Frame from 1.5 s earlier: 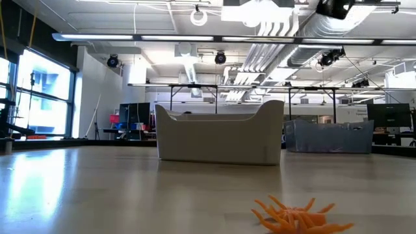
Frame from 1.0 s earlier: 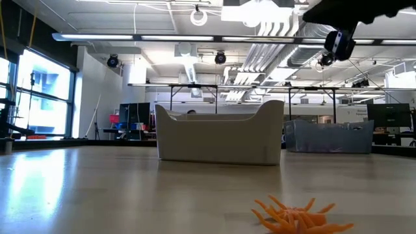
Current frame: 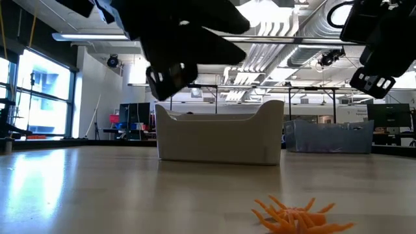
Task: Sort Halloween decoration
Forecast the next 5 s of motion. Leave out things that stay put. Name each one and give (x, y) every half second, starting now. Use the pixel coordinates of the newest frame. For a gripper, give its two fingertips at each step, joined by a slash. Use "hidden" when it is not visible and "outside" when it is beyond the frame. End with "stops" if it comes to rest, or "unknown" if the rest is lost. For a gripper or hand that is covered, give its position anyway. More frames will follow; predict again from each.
orange toy spider: (302, 220) (302, 220) (302, 220) (302, 220) (315, 225) (343, 231) (377, 233) (390, 233) (338, 227) stops
robot's left gripper: (240, 53)/(242, 31) (281, 83)/(292, 16) (228, 152)/(221, 129) (259, 202)/(257, 195) (270, 218)/(268, 213) outside outside outside (266, 231)/outside (294, 200)/(299, 204) (311, 192)/(314, 188)
robot's right gripper: (363, 72)/(363, 72) (371, 82)/(371, 82) (371, 82)/(371, 82) (373, 85)/(372, 85) (374, 87)/(374, 87) stops

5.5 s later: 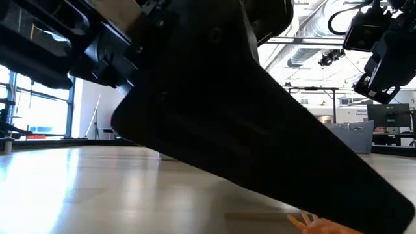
orange toy spider: (338, 227) (338, 227) hidden hidden hidden hidden hidden hidden (376, 200) (310, 149) (227, 84)
robot's left gripper: outside outside outside outside outside outside outside outside outside outside (219, 127)/(219, 127)

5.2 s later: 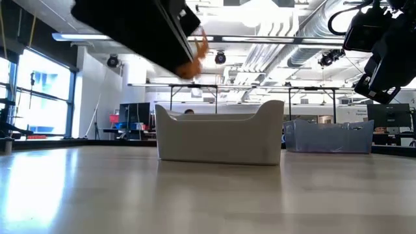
robot's left gripper: (196, 85)/(196, 85) outside outside outside outside outside outside outside (63, 70)/outside (21, 217)/outside outside

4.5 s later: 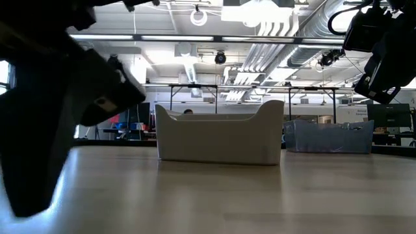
white plastic bin: (220, 136) (220, 136) (220, 136) (220, 136) (220, 136) (220, 136) (220, 136) (220, 136) (221, 136) (227, 136) (233, 136)
robot's left gripper: (21, 217)/outside outside outside outside (4, 159)/outside outside outside (214, 42)/(215, 40) (219, 78)/(220, 77) (224, 131)/(226, 131) (229, 132)/(236, 128)

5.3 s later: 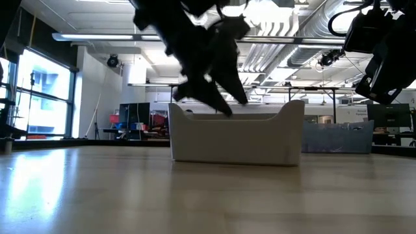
robot's left gripper: (232, 119)/(245, 110) (195, 12)/outside outside outside (93, 27)/(78, 5) (91, 40)/(75, 19) (91, 43)/(75, 22) stops
robot's right gripper: (378, 93)/(378, 93) (378, 93)/(378, 93) (378, 93)/(378, 93) (378, 93)/(378, 93) (378, 94)/(378, 94) (378, 94)/(378, 94) (378, 94)/(378, 94) (378, 94)/(378, 94) (411, 96)/(411, 96) outside (402, 43)/(402, 43)

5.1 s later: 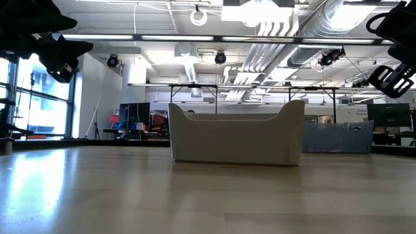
robot's left gripper: (91, 45)/(75, 25) (91, 45)/(75, 25) (91, 45)/(75, 25) (91, 45)/(75, 25) (91, 45)/(75, 25) (91, 42)/(75, 22) (90, 39)/(74, 18) (76, 45)/(56, 25) (73, 29)/(50, 7) stops
robot's right gripper: (400, 41)/(400, 42) (399, 7)/(399, 7) outside (397, 24)/(397, 24) stops

